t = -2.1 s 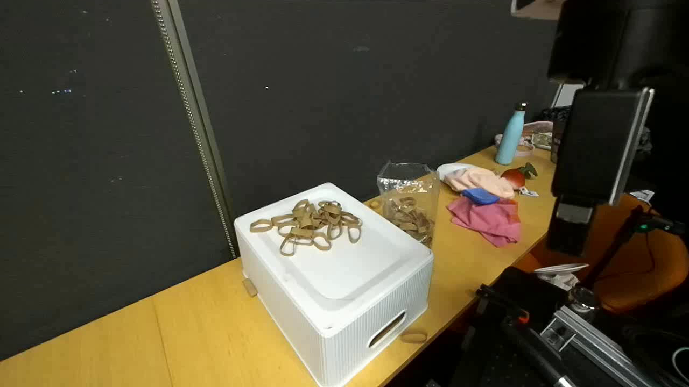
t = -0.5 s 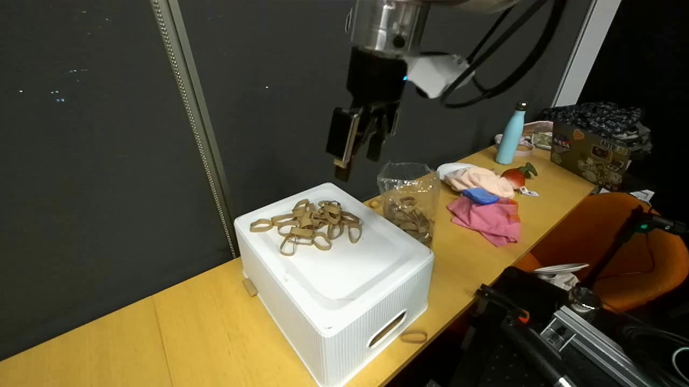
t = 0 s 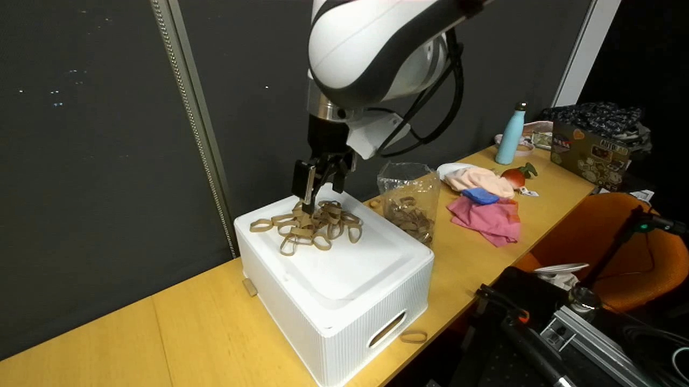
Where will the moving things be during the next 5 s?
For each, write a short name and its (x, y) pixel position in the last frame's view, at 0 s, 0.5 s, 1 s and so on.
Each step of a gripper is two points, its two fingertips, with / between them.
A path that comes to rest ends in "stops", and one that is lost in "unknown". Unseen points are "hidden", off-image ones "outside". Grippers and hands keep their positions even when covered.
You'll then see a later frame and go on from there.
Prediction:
large bunch of tan rubber bands: (320, 218) (320, 218) (320, 219) (320, 222) (324, 218) (338, 192) (383, 156) (415, 157) (422, 164) (415, 170) (408, 187)
gripper: (337, 191)/(310, 210) (336, 199)/(312, 219) (338, 204)/(316, 224) (329, 216)/(310, 233) (321, 222)/(316, 228) (337, 200)/(334, 202) (391, 151)/(388, 152) (425, 154)/(422, 155) (431, 166)/(428, 167) (422, 169)/(419, 171) (416, 183)/(411, 186)

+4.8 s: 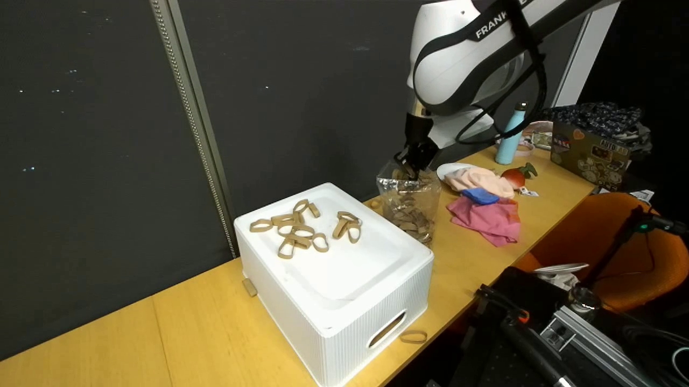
large bunch of tan rubber bands: (408, 181) (408, 197) stops
small bunch of tan rubber bands: (287, 221) (287, 221) (287, 221) (287, 221) (287, 221) (287, 221) (287, 221) (288, 221) (291, 222) (299, 216) (322, 181)
gripper: (417, 181)/(414, 183) (420, 179)/(406, 186) (425, 154)/(398, 166) (385, 123)/(355, 135) (324, 153)/(293, 169) (321, 187)/(292, 204) (314, 203)/(287, 221) (306, 210)/(279, 229) (300, 216)/(284, 228) (296, 219)/(294, 220) (318, 184)/(317, 185)

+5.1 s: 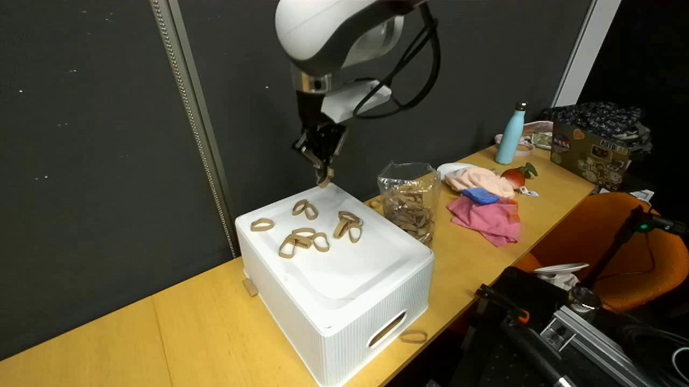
small bunch of tan rubber bands: (325, 176) (385, 151) (427, 166) (435, 167) (415, 162) (402, 168) (407, 175) (407, 195) stops
gripper: (325, 175)/(324, 176) (395, 146)/(394, 147) (442, 172)/(441, 173) (436, 157)/(434, 158) (414, 159)/(413, 160) (399, 162)/(397, 164) (410, 172)/(403, 175) (426, 149)/(403, 160) (381, 135)/(350, 150) (351, 160)/(317, 178) (343, 187)/(307, 204)

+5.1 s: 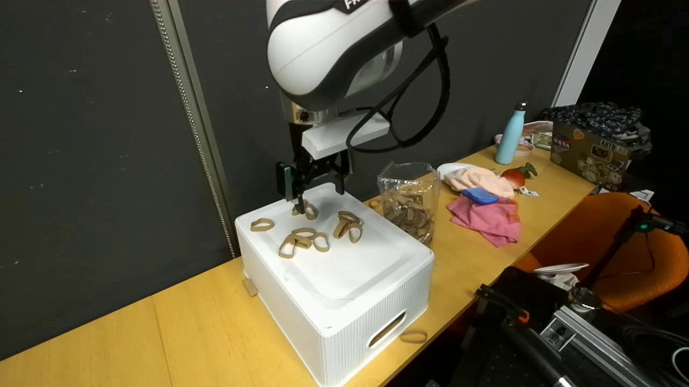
cluster of tan rubber bands: (297, 242) (297, 242) (297, 242) (296, 242) (295, 242) (299, 241) (316, 229) (337, 215) (345, 216) (348, 224) (350, 227)
tan rubber band: (320, 242) (321, 242) (322, 242) (323, 241) (318, 241) (317, 242) (332, 232) (352, 220) (366, 223) (378, 234) (382, 238)
gripper: (339, 192)/(304, 209) (327, 222)/(291, 242) (326, 231)/(290, 252) (321, 231)/(285, 250) (313, 237)/(295, 246) (306, 239)/(305, 240) (328, 230)/(326, 231) (348, 209)/(346, 210) (360, 216)/(354, 219) (378, 218)/(354, 231) (381, 217)/(357, 229)

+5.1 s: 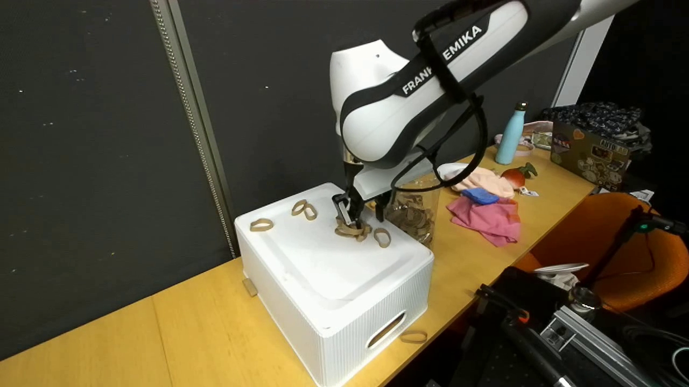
cluster of tan rubber bands: (350, 227) (354, 222) (357, 206) (375, 174) (417, 161) (426, 159) (415, 164) (407, 180) (407, 203) stops
gripper: (380, 218)/(358, 229) (367, 223)/(364, 224) (366, 206)/(364, 207) (384, 171)/(383, 171) (436, 159)/(435, 160) (435, 157)/(433, 157) (416, 162)/(415, 162) (422, 162)/(408, 167) (420, 140)/(388, 151) (353, 119)/(318, 129) (311, 149)/(276, 163)

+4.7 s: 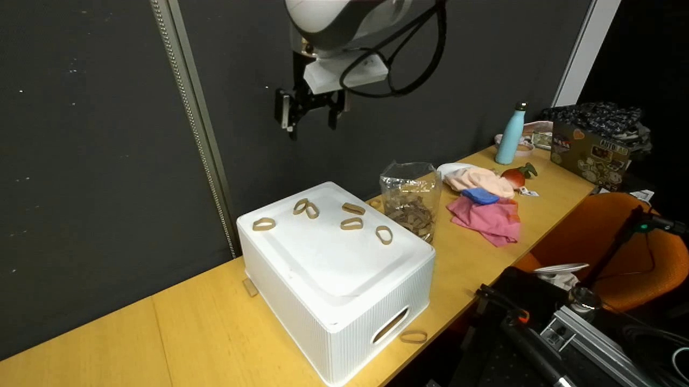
tan rubber band: (264, 224) (264, 224) (264, 224) (264, 224) (264, 224) (265, 224) (268, 222) (276, 218) (297, 208) (304, 208) (306, 209)
gripper: (331, 127)/(296, 138) (307, 161)/(274, 176) (291, 186)/(260, 204) (277, 197)/(246, 216) (280, 206)/(249, 225) (276, 215)/(253, 229) (266, 221)/(261, 224) (275, 218)/(274, 219) (297, 205)/(297, 205) (311, 203)/(299, 210) (327, 200)/(300, 215)

